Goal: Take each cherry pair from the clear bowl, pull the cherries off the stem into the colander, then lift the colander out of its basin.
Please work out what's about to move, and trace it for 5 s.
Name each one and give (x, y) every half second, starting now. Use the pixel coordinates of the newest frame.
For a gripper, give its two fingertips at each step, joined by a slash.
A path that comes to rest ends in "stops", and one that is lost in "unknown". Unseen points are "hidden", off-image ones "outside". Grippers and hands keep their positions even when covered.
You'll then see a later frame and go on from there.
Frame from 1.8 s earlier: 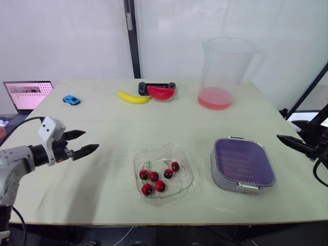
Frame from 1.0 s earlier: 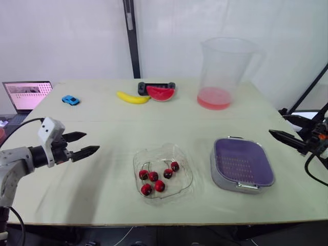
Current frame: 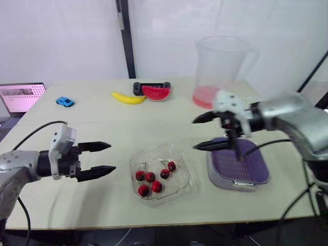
red cherry: (157, 187) (157, 187) (156, 186) (156, 182) (156, 166) (157, 150) (152, 130) (153, 130) (153, 130) (153, 130) (154, 127)
red cherry: (143, 191) (143, 191) (143, 191) (143, 187) (142, 170) (141, 153) (138, 135) (139, 136) (140, 137) (140, 136) (141, 133)
green forked cherry stem: (146, 178) (146, 178) (145, 178) (144, 175) (144, 158) (144, 140) (139, 124) (140, 126) (140, 126) (140, 125) (141, 124)
left gripper: (111, 146)/(116, 167) (107, 150)/(115, 171) (106, 147)/(115, 168) (107, 144)/(115, 164) (109, 138)/(117, 157) (111, 133)/(119, 150) (128, 119)/(137, 136) (140, 116)/(145, 125) (143, 117)/(147, 124) (145, 119)/(148, 125) (146, 120)/(147, 123)
right gripper: (192, 122)/(193, 147) (157, 149)/(158, 171) (154, 163)/(156, 183) (152, 172)/(154, 188) (155, 158)/(156, 172) (158, 145)/(157, 156) (150, 125)/(154, 136) (150, 125)/(154, 136) (150, 124)/(154, 136) (150, 124)/(154, 135) (151, 121)/(157, 137)

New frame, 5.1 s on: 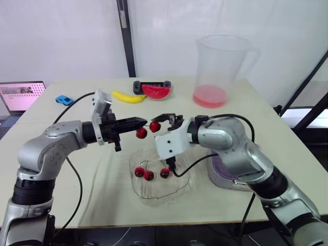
red cherry: (155, 127) (162, 131) (169, 133) (170, 133) (170, 134) (187, 138) (220, 152) (224, 153) (217, 151) stops
red cherry: (141, 133) (147, 137) (153, 139) (154, 140) (154, 140) (155, 139) (158, 137) (160, 134) (160, 133) (160, 133) (162, 137)
green forked cherry stem: (141, 124) (148, 128) (155, 130) (155, 131) (156, 131) (158, 130) (161, 128) (162, 125) stops
left gripper: (147, 120)/(147, 122) (153, 124)/(154, 127) (160, 127)/(160, 128) (160, 127)/(160, 129) (160, 127)/(161, 129) (162, 126)/(162, 128) (165, 125)/(165, 126) (166, 122)/(166, 123) stops
right gripper: (151, 120)/(158, 137) (164, 113)/(162, 136) (169, 121)/(163, 142) (164, 129)/(161, 141) (167, 130)/(162, 139) (182, 136)/(179, 143) (218, 147)/(215, 157) (226, 132)/(225, 150) (195, 122)/(192, 143) (159, 127)/(152, 143) (161, 132)/(156, 141)

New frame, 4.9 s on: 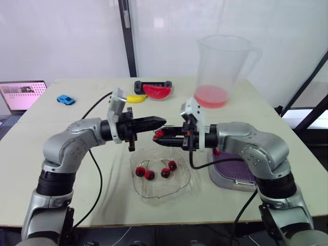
red cherry: (159, 135) (174, 142) (223, 136) (239, 160) (242, 167) (244, 169) (246, 170) (249, 172) (247, 172) (245, 172) hidden
green forked cherry stem: (162, 125) (163, 125) (163, 127) (162, 133) (143, 147) (120, 163) (101, 176) (102, 175) (99, 176) (96, 178) (95, 178)
left gripper: (167, 120)/(167, 122) (167, 120)/(167, 122) (166, 122)/(166, 124) (166, 128)/(166, 130) (146, 141)/(148, 143) (121, 156)/(125, 157) (99, 164)/(106, 166) (91, 143)/(104, 151) (113, 138)/(119, 159) (116, 141)/(121, 164) (115, 144)/(122, 165)
right gripper: (158, 131)/(153, 140) (172, 139)/(167, 147) (221, 133)/(217, 141) (241, 146)/(237, 164) (226, 144)/(224, 164) (206, 137)/(205, 157) (191, 131)/(192, 151) (198, 128)/(199, 149) (202, 129)/(203, 153) (167, 140)/(165, 163) (147, 159)/(147, 181)

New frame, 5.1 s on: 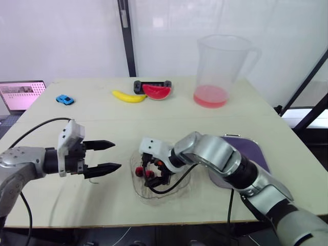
red cherry: hidden (250, 170) hidden (247, 167) (245, 165) hidden hidden hidden (247, 160) stops
red cherry: (149, 176) (148, 175) (151, 165) (159, 146) (162, 143) (161, 145) (162, 144) (160, 141) (168, 134) (174, 131) (173, 132)
red cherry: (140, 172) (139, 172) (145, 168) (147, 142) (148, 142) (147, 148) (148, 145) (147, 143) (156, 136) (161, 132) (161, 133)
green forked cherry stem: (146, 164) hidden hidden (152, 132) (151, 130) (150, 136) (149, 134) (149, 132) (156, 125) (161, 121) (161, 121)
left gripper: (115, 145)/(122, 165) (115, 141)/(123, 160) (117, 137)/(125, 157) (122, 121)/(129, 137) (128, 117)/(134, 132) (151, 119)/(159, 134) (157, 124)/(159, 130) (158, 125)/(158, 127) (165, 117)/(165, 119) (171, 113)/(171, 114) (172, 112)/(172, 114)
right gripper: (144, 163)/(145, 185) (145, 170)/(147, 181) (150, 160)/(150, 171) (161, 142)/(159, 153) (159, 136)/(165, 149) (157, 139)/(166, 151) (158, 137)/(166, 149) (163, 134)/(173, 152) (181, 125)/(183, 146) (183, 123)/(179, 140) (170, 128)/(166, 138)

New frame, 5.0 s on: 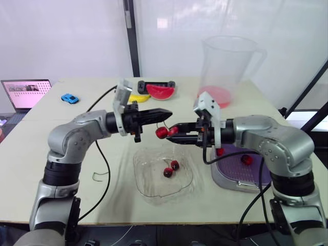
red cherry: (247, 159) (246, 159) (246, 159) (248, 158) (247, 158) (245, 157) (244, 157) (242, 157) (240, 156) hidden hidden
red cherry: (173, 132) (175, 130) (177, 132) (188, 141) (240, 129) (242, 151) (233, 162) (240, 169) (243, 172) (246, 175) (248, 176)
red cherry: (161, 133) (163, 132) (164, 132) (164, 131) (164, 133) (164, 137) (163, 138) (168, 137) (168, 134) (168, 135) (173, 144)
green forked cherry stem: (161, 121) (162, 121) (163, 121) (165, 121) (165, 122) (165, 127) (164, 128) (169, 126) (168, 123) (166, 123) (169, 123)
left gripper: (172, 112)/(172, 114) (172, 112)/(172, 114) (172, 112)/(172, 114) (172, 111)/(172, 113) (171, 113)/(171, 114) (171, 118)/(171, 119) (171, 119)/(171, 120) (176, 117)/(176, 118) (176, 115)/(176, 116) stops
right gripper: (170, 128)/(166, 138) (172, 127)/(168, 137) (175, 128)/(171, 137) (186, 138)/(182, 146) (238, 126)/(234, 134) (242, 147)/(239, 157) (237, 151)/(234, 167) (204, 119)/(199, 137) (168, 127)/(159, 143) (167, 131)/(160, 139) (172, 140)/(166, 147)

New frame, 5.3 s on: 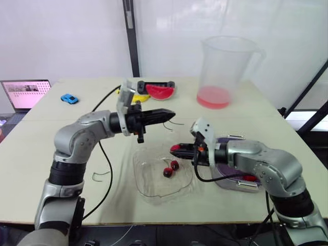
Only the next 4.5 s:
red cherry: (250, 177) (251, 178) (253, 180) (255, 181) (255, 181) (255, 180) (254, 178) (253, 177) (252, 176) (250, 175)
red cherry: (176, 149) (205, 155) (235, 162) (243, 162) (246, 160) (246, 159) (245, 157) (244, 155) (243, 154) hidden
green forked cherry stem: (171, 123) (160, 127) (150, 132) (126, 149) (99, 174) (91, 180) (91, 180) (91, 180) (89, 181) (87, 182)
left gripper: (175, 113)/(175, 115) (165, 118)/(165, 119) (154, 123)/(154, 124) (130, 140)/(131, 141) (101, 163)/(105, 165) (82, 163)/(94, 168) (96, 147)/(104, 162) (112, 139)/(116, 162) (117, 141)/(121, 165) (116, 140)/(122, 163)
right gripper: (175, 146)/(170, 152) (205, 147)/(203, 160) (235, 147)/(235, 169) (214, 131)/(216, 153) (187, 115)/(191, 136) (189, 115)/(194, 138) (190, 116)/(190, 139) (184, 128)/(182, 151) (169, 149)/(169, 172) (162, 155)/(162, 178)

